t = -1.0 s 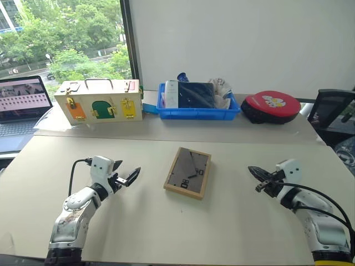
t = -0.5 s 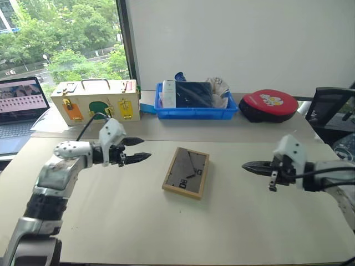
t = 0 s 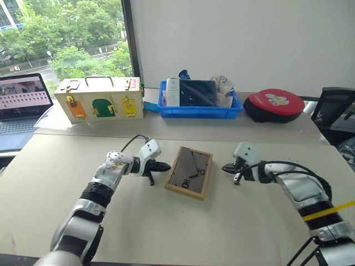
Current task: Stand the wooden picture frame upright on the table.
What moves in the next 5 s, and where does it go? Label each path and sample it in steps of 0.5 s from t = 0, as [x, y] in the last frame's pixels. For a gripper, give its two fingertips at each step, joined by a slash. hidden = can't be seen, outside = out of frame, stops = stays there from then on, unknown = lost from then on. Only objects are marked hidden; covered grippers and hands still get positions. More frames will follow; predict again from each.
wooden picture frame: [189, 173] [188, 173] [186, 174] [185, 175] [187, 175] [187, 175] [187, 175] [186, 171] [185, 166] [182, 151] [191, 170]
left gripper: [169, 166]/[171, 168] [161, 171]/[163, 172] [153, 175]/[155, 176] [139, 173]/[141, 175] [149, 176]/[151, 176] [159, 175]/[162, 174] [164, 177]/[166, 176] [170, 177]/[173, 176] [176, 177]/[179, 176] [180, 166]/[183, 164] [183, 184]/[187, 183]
right gripper: [223, 167]/[221, 168] [223, 169]/[222, 171] [224, 171]/[222, 174] [231, 166]/[227, 172] [237, 156]/[233, 174] [233, 155]/[232, 175] [223, 165]/[222, 173] [220, 165]/[219, 171] [217, 166]/[215, 169] [230, 145]/[228, 149] [204, 146]/[197, 161]

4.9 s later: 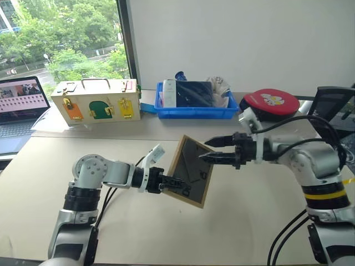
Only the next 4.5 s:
wooden picture frame: [190, 171] [194, 167] [192, 164] [191, 160] [190, 157] [189, 154] [195, 108] [190, 139] [189, 147] [188, 156]
left gripper: [182, 185]/[185, 184] [190, 181]/[193, 181] [188, 175]/[191, 174] [186, 169]/[189, 167] [184, 164]/[187, 161] [180, 156]/[183, 150] [139, 135]/[143, 135] [139, 147]/[142, 147] [136, 150]/[142, 152] [134, 152]/[143, 156]
right gripper: [204, 143]/[198, 157] [202, 159]/[195, 180] [206, 149]/[200, 170] [210, 139]/[204, 161] [211, 135]/[208, 153] [210, 143]/[207, 153] [210, 127]/[202, 134] [202, 154]/[198, 157] [200, 163]/[196, 167] [197, 172]/[194, 176]

